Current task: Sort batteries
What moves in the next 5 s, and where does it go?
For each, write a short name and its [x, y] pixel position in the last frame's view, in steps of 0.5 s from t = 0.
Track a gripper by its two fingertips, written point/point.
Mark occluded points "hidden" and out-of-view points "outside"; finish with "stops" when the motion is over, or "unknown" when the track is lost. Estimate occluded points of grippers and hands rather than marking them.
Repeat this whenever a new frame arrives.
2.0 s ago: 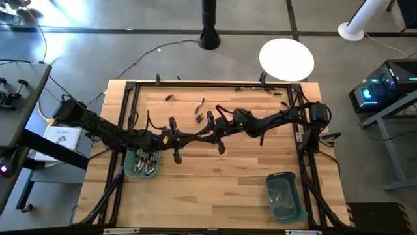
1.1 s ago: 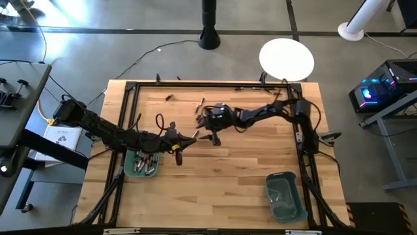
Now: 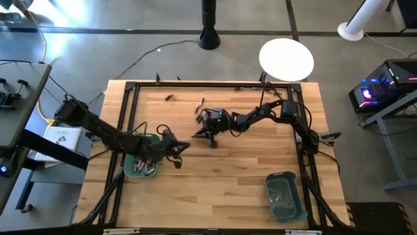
pink and silver battery: [195, 136] [196, 143] [197, 151] [197, 151] [197, 151] [197, 151] [198, 151] [199, 150] [196, 150] [181, 153] hidden
robot's left gripper: [190, 145]/[190, 145] [191, 145]/[195, 152] [197, 147]/[199, 154] [199, 151]/[200, 153] [199, 149]/[201, 154] [199, 151]/[199, 153] [198, 151]/[199, 155] [198, 152]/[199, 154] [196, 153]/[197, 154] [171, 152]/[172, 154] [140, 151]/[141, 152]
robot's right gripper: [199, 139]/[199, 138] [203, 146]/[203, 145] [200, 153]/[200, 152] [200, 153]/[199, 152] [200, 153]/[200, 151] [200, 152]/[200, 151] [200, 151]/[199, 149] [200, 151]/[199, 150] [201, 149]/[200, 143] [201, 140]/[202, 132] [201, 140]/[202, 131]

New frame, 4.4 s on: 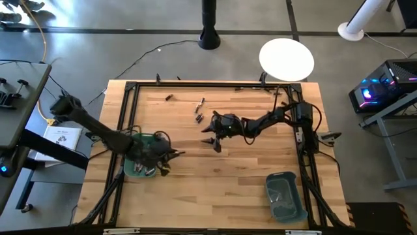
black battery: [200, 119] [200, 119] [200, 119] [200, 119] [200, 119] [200, 119] [200, 119] hidden hidden hidden [194, 140]
robot's left gripper: [179, 153]/[180, 155] [141, 151]/[142, 152] [144, 150]/[146, 151] [145, 150]/[150, 153] [165, 135]/[170, 139] [180, 125]/[185, 129] [181, 131]/[185, 135] [181, 135]/[185, 140] [181, 136]/[185, 141] stops
robot's right gripper: [201, 141]/[202, 132] [201, 140]/[202, 131] [202, 141]/[202, 132] [202, 143]/[202, 134] [204, 141]/[205, 132] [205, 131]/[205, 122] [196, 125]/[196, 117] [198, 124]/[198, 116] [204, 127]/[203, 119] [211, 134]/[211, 129] [205, 141]/[204, 139]

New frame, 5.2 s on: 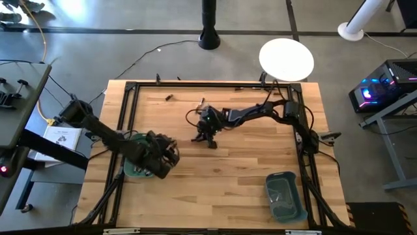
black battery: [194, 140] [188, 141] [184, 143] [183, 148] hidden hidden hidden hidden hidden hidden hidden
black and copper battery: hidden hidden [174, 98] [170, 91] stops
black and copper battery: [169, 97] [169, 97] [168, 97] [163, 93] [160, 90] stops
robot's left gripper: [173, 138]/[177, 143] [169, 138]/[173, 143] [173, 138]/[178, 143] [175, 140]/[181, 148] [175, 129]/[182, 136] [175, 128]/[182, 135] [178, 129]/[185, 136] [178, 129]/[185, 135] [178, 131]/[185, 137] [180, 128]/[186, 136] [179, 127]/[185, 135]
robot's right gripper: [198, 142]/[198, 141] [195, 140]/[195, 139] [186, 143]/[186, 142] [190, 137]/[190, 136] [235, 138]/[235, 137] [283, 192]/[283, 191] [280, 197]/[280, 196] [283, 198]/[284, 196] [281, 197]/[286, 190] [286, 198]/[291, 190] [280, 186]/[285, 177]

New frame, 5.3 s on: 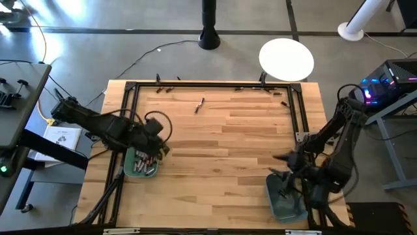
robot's left gripper: [161, 137]/[167, 143] [145, 156]/[152, 159] [144, 156]/[153, 159] [146, 157]/[154, 160] [149, 158]/[153, 159] [148, 157]/[150, 157] [152, 154]/[153, 155] [147, 156]/[155, 159] [148, 157]/[153, 159] stops
robot's right gripper: [268, 167]/[272, 156] [254, 147]/[259, 138] stops

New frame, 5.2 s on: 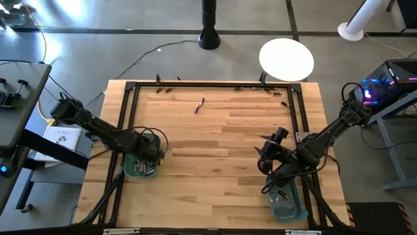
dark cylindrical battery: hidden hidden hidden hidden hidden hidden [218, 138] [226, 144] [226, 145] hidden hidden
robot's left gripper: [148, 156]/[150, 157] [147, 154]/[147, 154] [146, 152]/[148, 154] [145, 153]/[150, 155] [147, 153]/[148, 154] [173, 136]/[174, 136] [224, 139]/[224, 140] [227, 144]/[227, 146] [228, 143]/[228, 145] [229, 137]/[229, 146] [228, 135]/[229, 144]
robot's right gripper: [255, 146]/[260, 136] [255, 146]/[260, 136] [255, 146]/[260, 136] [255, 146]/[260, 136] [255, 146]/[260, 136] [254, 147]/[259, 137] [232, 158]/[235, 147] [224, 151]/[227, 139] [222, 148]/[222, 144] [245, 158]/[246, 156] [296, 202]/[297, 201]

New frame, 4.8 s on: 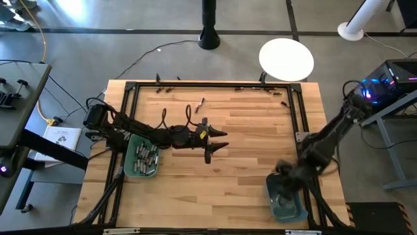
robot's left gripper: [228, 135]/[229, 143] [228, 135]/[229, 144] [228, 135]/[229, 144] [219, 132]/[220, 141] [179, 132]/[183, 138] [163, 151]/[168, 156] [142, 152]/[149, 156] [142, 156]/[148, 158] [145, 154]/[151, 156] stops
robot's right gripper: [286, 191]/[287, 190] [292, 199]/[293, 197] [286, 197]/[289, 192] [285, 190]/[289, 184] [241, 162]/[241, 153] [229, 146]/[230, 138] [227, 134]/[228, 127] [227, 114]/[229, 107] [228, 113]/[230, 106] [227, 117]/[229, 111] [227, 122]/[228, 114]

